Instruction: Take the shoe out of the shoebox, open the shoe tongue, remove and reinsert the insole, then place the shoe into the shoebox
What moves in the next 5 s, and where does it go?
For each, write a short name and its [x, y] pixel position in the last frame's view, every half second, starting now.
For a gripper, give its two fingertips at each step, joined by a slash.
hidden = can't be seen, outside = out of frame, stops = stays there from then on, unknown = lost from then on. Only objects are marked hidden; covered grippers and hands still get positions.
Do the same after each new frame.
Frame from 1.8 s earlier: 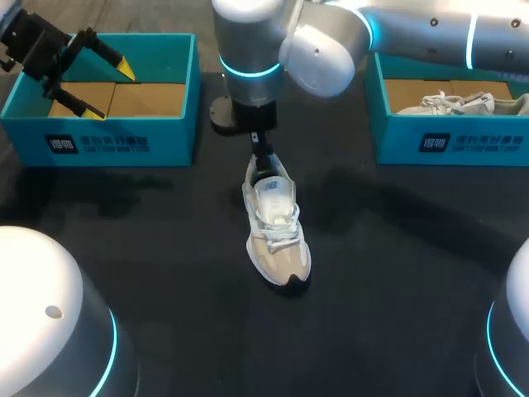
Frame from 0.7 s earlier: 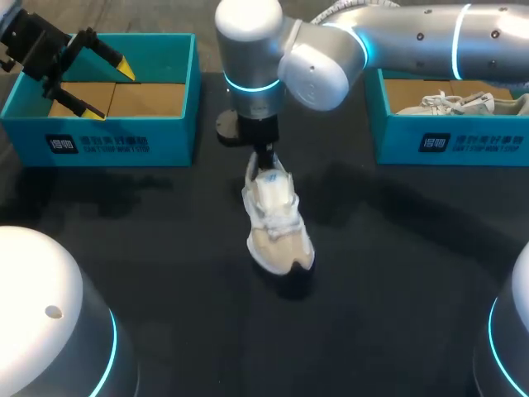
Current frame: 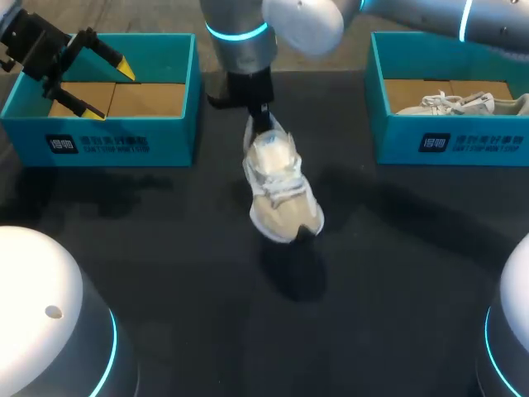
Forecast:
beige and white sneaker: [281, 182] [274, 139] [273, 133] [297, 107] [346, 71] [388, 54] [418, 46] [434, 42] [457, 39] [483, 41] [503, 45]
robot's right gripper: [266, 134]/[265, 129] [257, 84]/[256, 79] [256, 78]/[255, 73] [269, 59]/[268, 54] [332, 18]/[332, 13] [387, 1]/outside outside outside outside outside [509, 2]/outside

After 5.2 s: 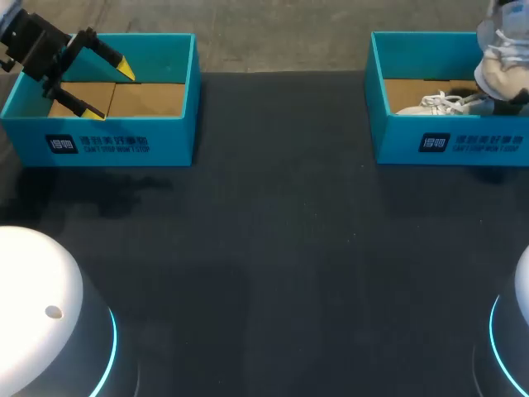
beige and white sneaker: [511, 46] [491, 28] [474, 18] [463, 15] [463, 12] [462, 16] [462, 16] [462, 17] [461, 25] [459, 32] [459, 38]
robot's left gripper: [132, 80]/[106, 116] [132, 80]/[106, 116] [132, 80]/[106, 116] [132, 80]/[106, 116] [132, 80]/[106, 116] [132, 80]/[106, 116] [132, 80]/[106, 116] [133, 65]/[109, 103] [121, 39]/[109, 82] [116, 33]/[119, 71] [108, 34]/[121, 64]
robot's right gripper: [511, 3]/outside outside outside outside outside outside outside outside [527, 18]/outside [523, 29]/[527, 28] [520, 37]/[526, 36]

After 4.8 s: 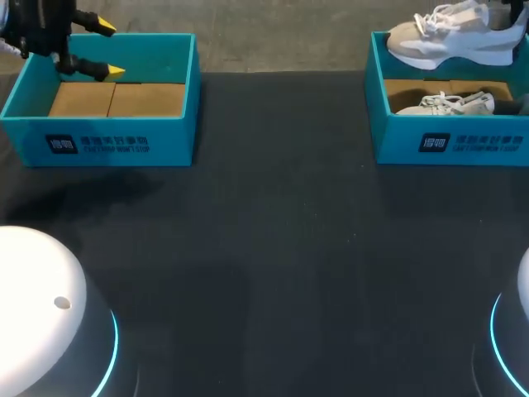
beige and white sneaker: [459, 36] [460, 41] [462, 45] [462, 48] [459, 56] [457, 63] [457, 69] [456, 75] [456, 79] stops
robot's left gripper: [113, 36]/[122, 71] [104, 35]/[119, 53] [105, 51]/[125, 57] [105, 50]/[126, 55] [99, 51]/[133, 60] [89, 62]/[129, 68] [85, 70]/[127, 71] [83, 77]/[126, 73] [92, 75]/[135, 72] [95, 77]/[138, 74] [97, 79]/[140, 76]
robot's right gripper: [521, 33]/[527, 33] [517, 41]/[523, 40] [520, 49]/[526, 48] [525, 48]/outside [521, 54]/[527, 53] [519, 61]/[525, 60] [518, 66]/[523, 65] [517, 73]/[523, 73] [517, 79]/[523, 79] [516, 84]/[522, 83] [516, 87]/[522, 86]

